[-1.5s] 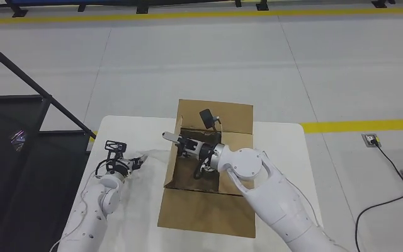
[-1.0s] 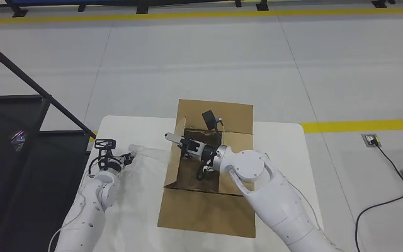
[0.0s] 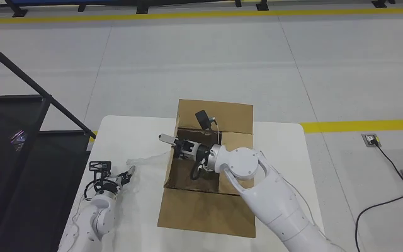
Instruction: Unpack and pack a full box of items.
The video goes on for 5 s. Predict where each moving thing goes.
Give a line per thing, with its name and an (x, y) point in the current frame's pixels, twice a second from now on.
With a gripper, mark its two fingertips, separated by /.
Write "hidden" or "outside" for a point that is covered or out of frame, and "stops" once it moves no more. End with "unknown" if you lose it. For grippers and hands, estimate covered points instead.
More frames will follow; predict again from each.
clear tape strip: (147, 161) (141, 164) (134, 168) (134, 168) (136, 166) stops
robot's left gripper: (104, 167)/(136, 167) (97, 174)/(132, 174) (74, 186)/(114, 186) (89, 181)/(127, 184) (106, 167)/(152, 188) (178, 153)/(210, 184) (183, 151)/(214, 178) (211, 165)/(235, 168) (219, 170)/(238, 167) (220, 166)/(238, 165) (235, 157)/(254, 159)
robot's right gripper: (160, 136)/(176, 150) (155, 138)/(172, 152) (137, 146)/(157, 157) (136, 146)/(157, 156) (163, 144)/(174, 144) (290, 175)/(270, 161) (306, 185)/(283, 169) (308, 187)/(287, 173) (300, 189)/(282, 176) (299, 190)/(282, 176) (306, 195)/(286, 179)

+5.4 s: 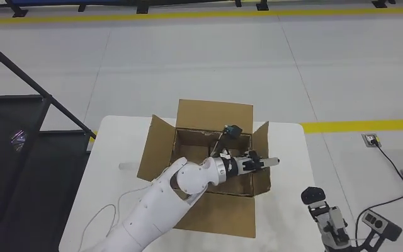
white bottle: hidden hidden hidden hidden (224, 169) (224, 169) (224, 169) (224, 169) (246, 155) (283, 161) (298, 165)
robot's left gripper: (256, 157)/(280, 161) (263, 160)/(292, 162) (266, 155)/(295, 156) (238, 129)/(262, 131) (165, 132)/(172, 134) (153, 151)/(159, 156) (159, 161)/(163, 160) stops
robot's right gripper: (337, 211)/(309, 188) (357, 217)/(325, 196) (361, 217)/(333, 190) (305, 197)/(311, 165) (216, 170)/(248, 150) (215, 166)/(246, 149) (212, 176)/(242, 161) (216, 173)/(230, 165) (244, 154)/(251, 151) (281, 160)/(289, 160) (295, 162)/(302, 164)

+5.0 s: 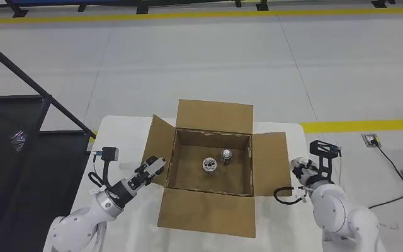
black spray can: (226, 157) (226, 157) (226, 157) (226, 157) (226, 157) (226, 157) (227, 156) (246, 155) (275, 165) (280, 188) (296, 189)
robot's right gripper: (295, 162)/(302, 164) (298, 163)/(305, 165) (288, 163)/(310, 171) (293, 135)/(335, 147) (214, 159)/(245, 144) (214, 160)/(238, 150) (216, 158)/(231, 152) (231, 153)/(241, 148) (278, 173)/(291, 172) (278, 190)/(290, 190) (292, 186)/(304, 189)

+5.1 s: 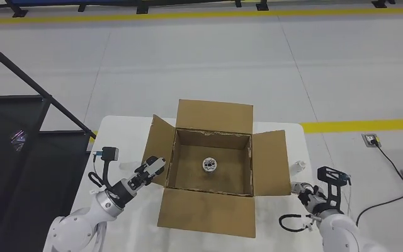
brown cardboard box: (211, 165) (211, 165) (211, 165) (211, 165) (211, 165) (210, 165) (207, 165) (205, 164) (198, 165) (196, 166) (195, 166)
silver cylindrical part: (210, 165) (210, 165) (210, 165) (210, 165) (210, 165) (209, 165) (206, 165) (203, 165) (198, 167) (195, 167) (194, 167)
robot's left gripper: (159, 161)/(163, 160) (159, 161)/(163, 160) (159, 161)/(163, 160) (159, 161)/(163, 160) (115, 152)/(126, 144) (136, 148)/(154, 140) (149, 143)/(149, 143) (141, 145)/(141, 145) (135, 147)/(135, 147) (129, 148)/(129, 148) (118, 155)/(135, 145)
robot's right gripper: (299, 186)/(310, 190) (302, 185)/(312, 189) (291, 183)/(318, 192) (318, 157)/(369, 177) (229, 148)/(271, 141) (218, 153)/(257, 143) (218, 153)/(257, 143) (209, 161)/(245, 146) (188, 170)/(218, 151) (183, 175)/(212, 157) (182, 171)/(210, 157)

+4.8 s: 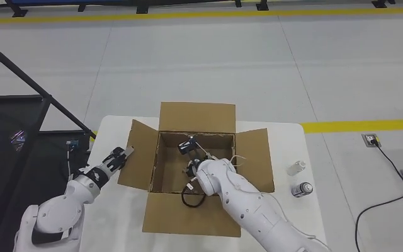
silver cylindrical part: (195, 167) (194, 167) (193, 161) (235, 181) (277, 201) (283, 213) (281, 213) (278, 210) stops
robot's left gripper: (124, 151)/(134, 146) (113, 156)/(134, 145) (111, 154)/(130, 142) (104, 145)/(119, 133) (102, 143)/(115, 131) stops
robot's right gripper: (182, 173)/(211, 157) (184, 169)/(202, 159) (186, 158)/(201, 151) (243, 168)/(264, 163) (272, 197)/(291, 198) (276, 214)/(295, 216) (273, 210)/(289, 213) (271, 205)/(287, 208) (266, 203)/(295, 208) (289, 173)/(328, 193) (285, 164)/(321, 181)

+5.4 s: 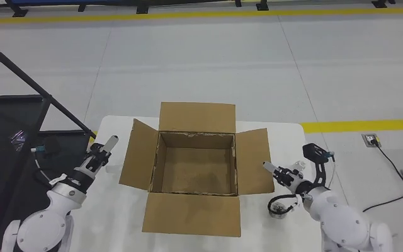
silver cylindrical part: (277, 210) (277, 210) (277, 210) (277, 210) (277, 210) (277, 210) (278, 209) (281, 198) (277, 166) (229, 160) (189, 161)
robot's left gripper: (102, 147)/(117, 137) (106, 148)/(122, 138) (104, 148)/(118, 137) (101, 141)/(109, 128) (102, 138)/(108, 126) (114, 144)/(124, 134) (114, 144)/(124, 134) (114, 144)/(124, 134) (111, 148)/(120, 138) (104, 154)/(112, 144) (101, 159)/(109, 149)
robot's right gripper: (263, 163)/(293, 177) (243, 172)/(274, 178) (240, 169)/(272, 174) (269, 199)/(309, 199) (273, 211)/(315, 213) (264, 216)/(300, 209) (265, 215)/(292, 209) (279, 202)/(293, 200) (272, 164)/(288, 162) (210, 164)/(225, 158) (181, 166)/(194, 158)

